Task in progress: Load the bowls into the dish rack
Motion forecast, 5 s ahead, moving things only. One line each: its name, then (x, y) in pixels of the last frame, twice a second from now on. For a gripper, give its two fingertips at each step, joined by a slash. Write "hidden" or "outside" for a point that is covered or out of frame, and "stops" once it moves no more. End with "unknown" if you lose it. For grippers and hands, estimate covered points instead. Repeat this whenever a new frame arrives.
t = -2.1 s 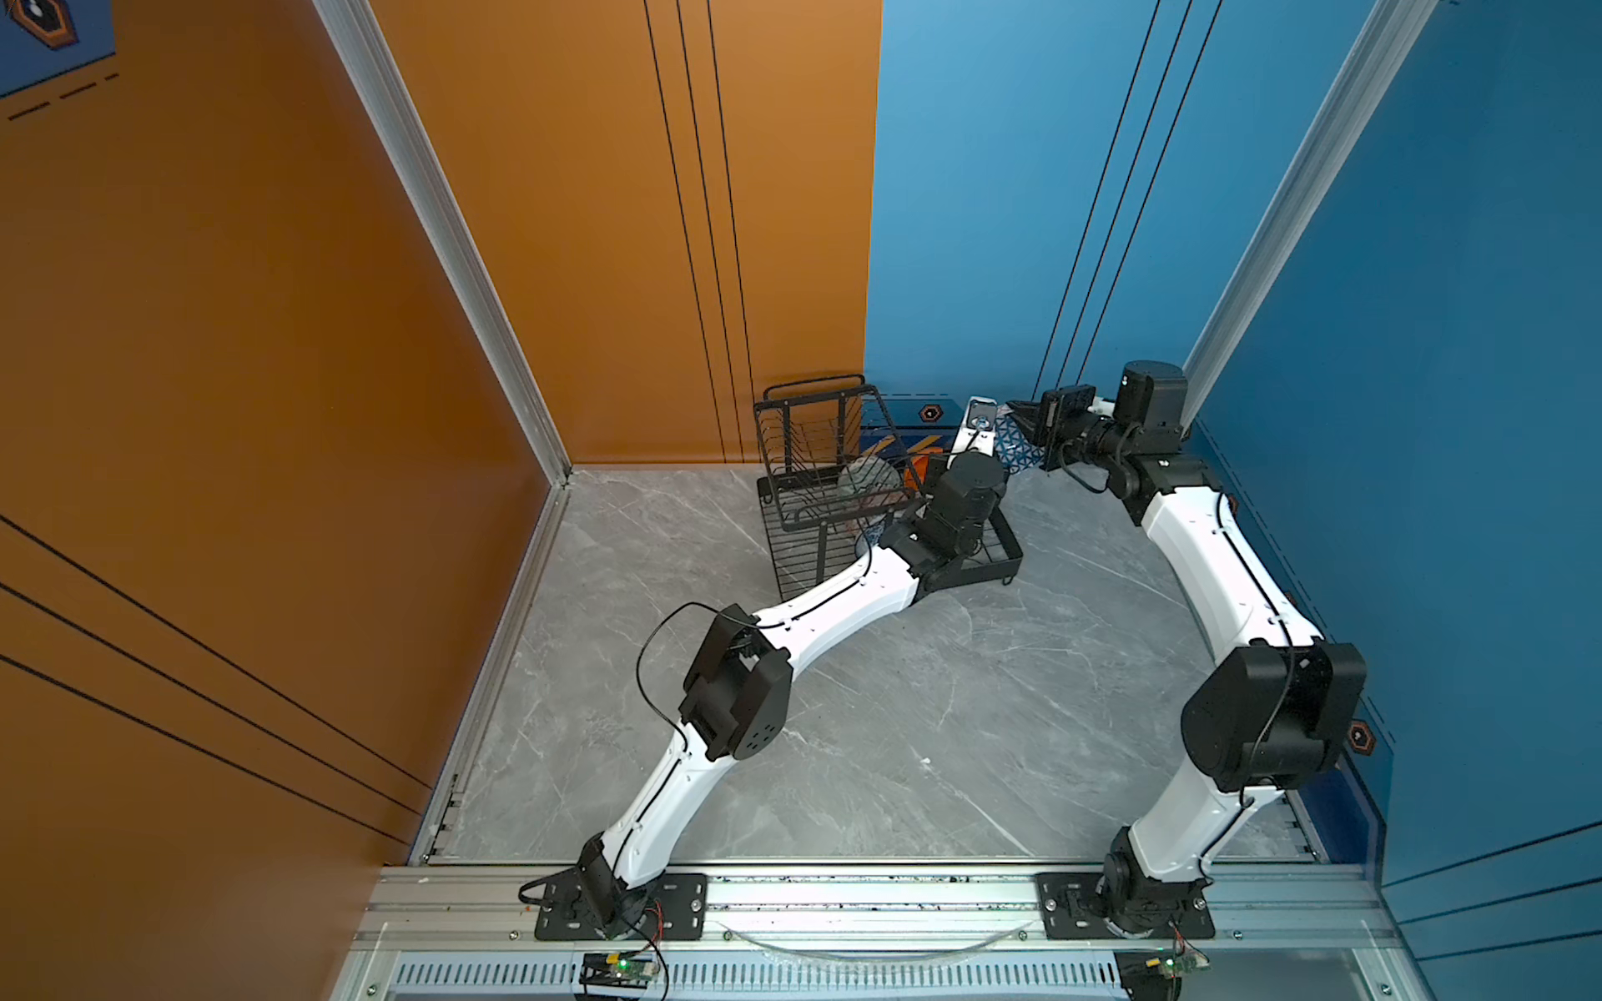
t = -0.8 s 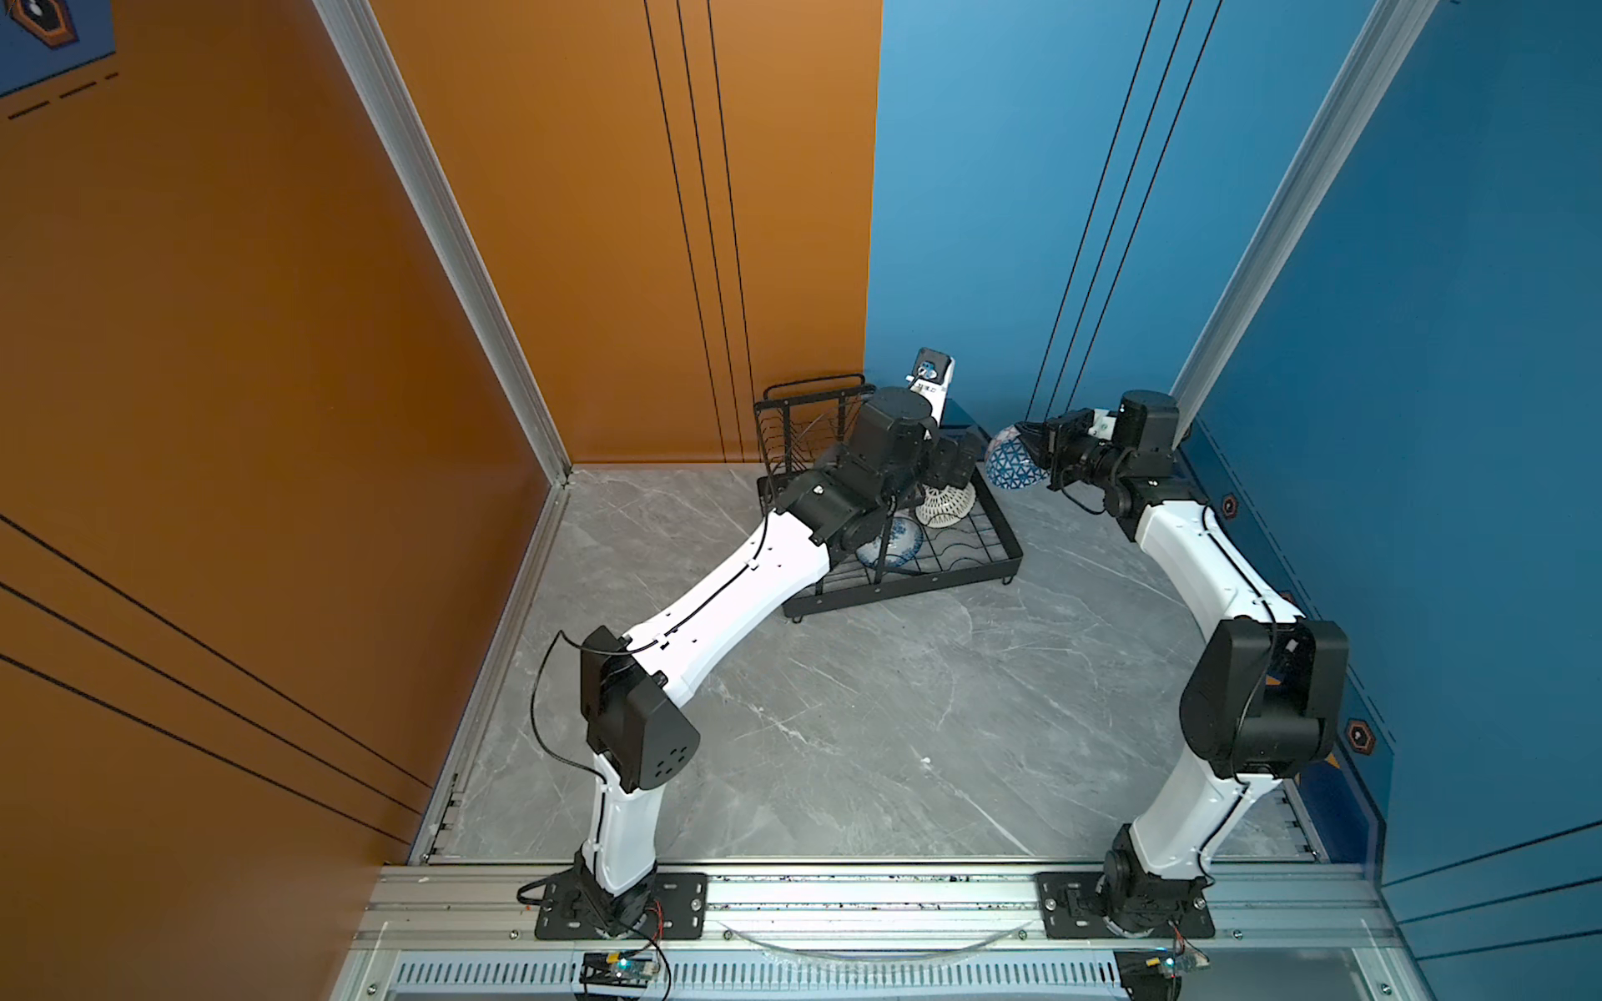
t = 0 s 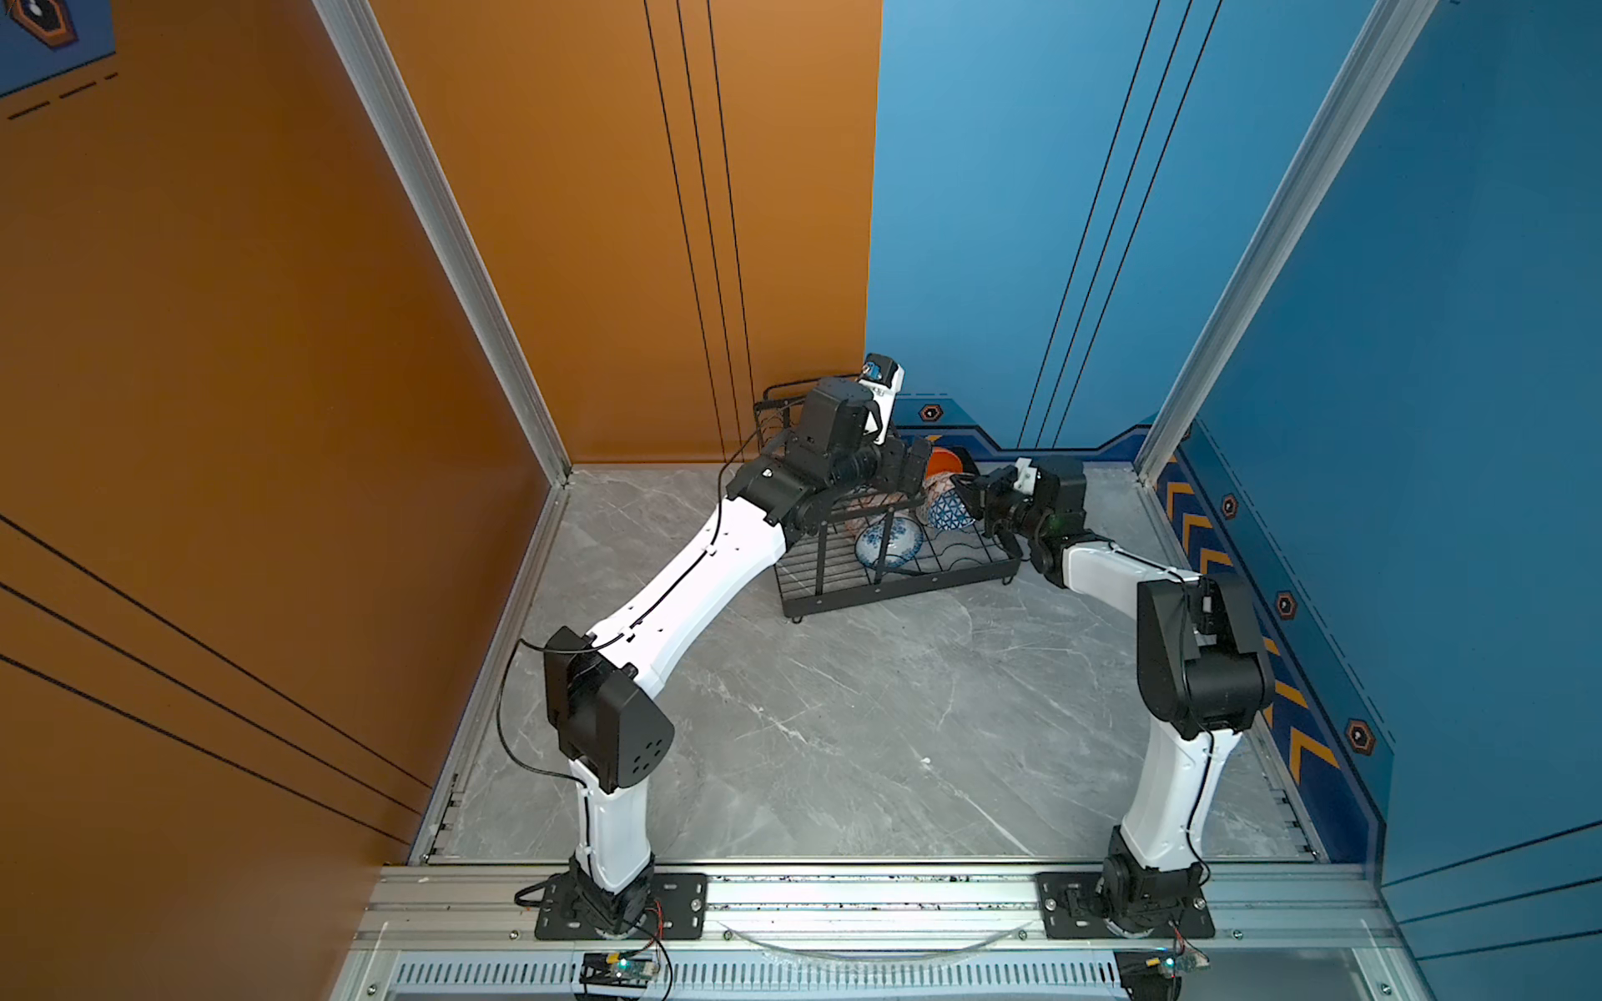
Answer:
blue and white patterned bowl: (956, 508) (952, 518) (950, 525) (949, 529) stops
robot's left gripper: (866, 428)/(929, 447) (870, 427)/(933, 447) (870, 427)/(933, 447) (869, 430)/(932, 450) (869, 434)/(932, 454) (868, 441)/(931, 461) (863, 445)/(926, 466) (854, 449)/(919, 469) stops
robot's right gripper: (953, 478)/(953, 480) (949, 490)/(949, 492) (948, 495)/(948, 497) (946, 499)/(946, 501) (948, 507)/(948, 509) (950, 514)/(950, 516) (947, 514)/(947, 516) (944, 515)/(944, 516) (939, 514)/(940, 516) stops

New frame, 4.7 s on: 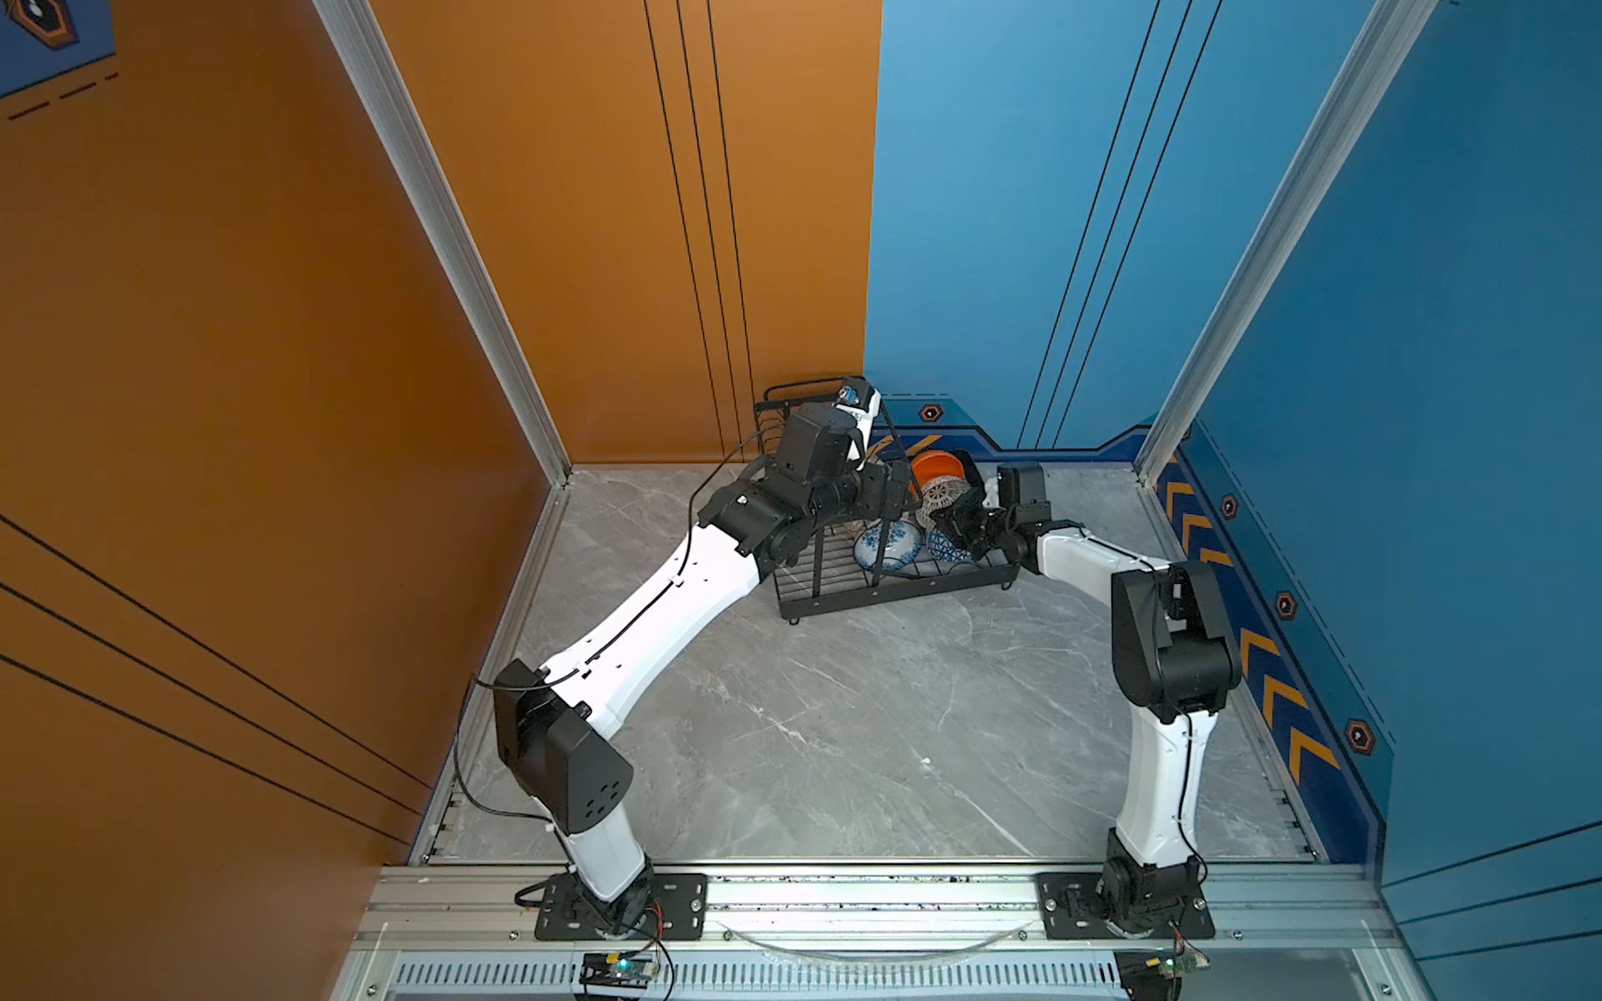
robot's left gripper: (844, 455)/(910, 474) (844, 455)/(910, 473) (844, 455)/(910, 473) (844, 455)/(910, 473) (844, 455)/(910, 473) (844, 454)/(910, 472) (769, 428)/(836, 439) (594, 525)/(660, 503) (568, 601)/(632, 580) (578, 627)/(638, 606) (584, 616)/(644, 597)
robot's right gripper: (931, 516)/(934, 522) (928, 515)/(932, 524) (926, 515)/(932, 527) (926, 507)/(934, 523) (930, 497)/(945, 530) (934, 484)/(954, 530) (965, 462)/(985, 511) (1122, 472)/(1148, 528) (1142, 537)/(1194, 580) (1099, 597)/(1160, 623) (1068, 591)/(1127, 609)

